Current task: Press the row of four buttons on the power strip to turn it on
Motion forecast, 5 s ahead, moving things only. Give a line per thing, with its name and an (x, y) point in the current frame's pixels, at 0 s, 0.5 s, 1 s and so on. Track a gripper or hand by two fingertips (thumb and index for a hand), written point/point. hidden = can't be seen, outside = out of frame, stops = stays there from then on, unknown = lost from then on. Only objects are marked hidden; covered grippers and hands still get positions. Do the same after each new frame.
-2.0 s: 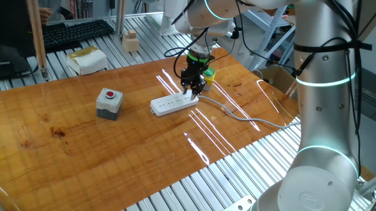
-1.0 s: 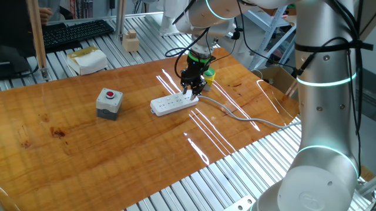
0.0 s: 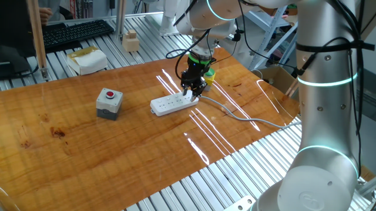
gripper: (185, 95)/(191, 100) (185, 92)/(193, 97) (182, 93)/(191, 100) (180, 95)/(190, 102) (179, 96)/(188, 104) stops

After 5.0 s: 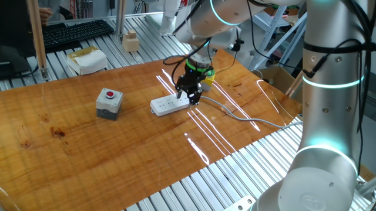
gripper: (179, 99)/(188, 107) (178, 96)/(190, 108) (177, 96)/(189, 108) (177, 96)/(188, 108) (177, 97)/(188, 108) (177, 96)/(188, 108) (176, 96)/(188, 108) (176, 98)/(187, 109) (176, 96)/(188, 107) (173, 96)/(184, 107) (171, 97)/(182, 109)

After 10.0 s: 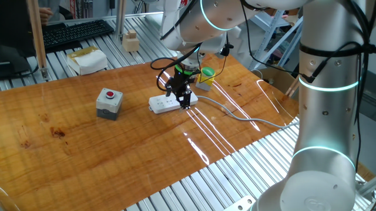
gripper: (168, 96)/(180, 111) (168, 95)/(180, 111) (166, 98)/(178, 113) (167, 98)/(179, 114) (165, 97)/(178, 112) (162, 98)/(175, 114) (161, 99)/(173, 115) (160, 99)/(172, 115) stops

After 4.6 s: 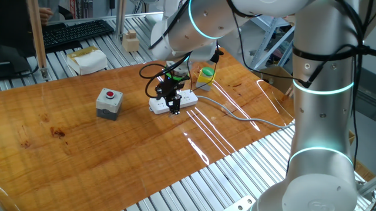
human hand: (53, 13)/(49, 16) (53, 13)/(49, 16) (53, 13)/(49, 16) (53, 13)/(49, 16) (53, 13)/(49, 16) (53, 13)/(49, 16) (53, 13)/(49, 16) (53, 13)/(48, 16) (52, 13)/(48, 16) (54, 13)/(54, 14) (68, 18)/(74, 14)
gripper: (158, 100)/(170, 116) (158, 101)/(170, 117) (158, 101)/(170, 118) (158, 101)/(169, 118) (158, 99)/(170, 115) (159, 98)/(171, 114) (158, 101)/(169, 117) (158, 100)/(169, 116) (159, 95)/(172, 110) (162, 92)/(176, 103) (167, 92)/(181, 97)

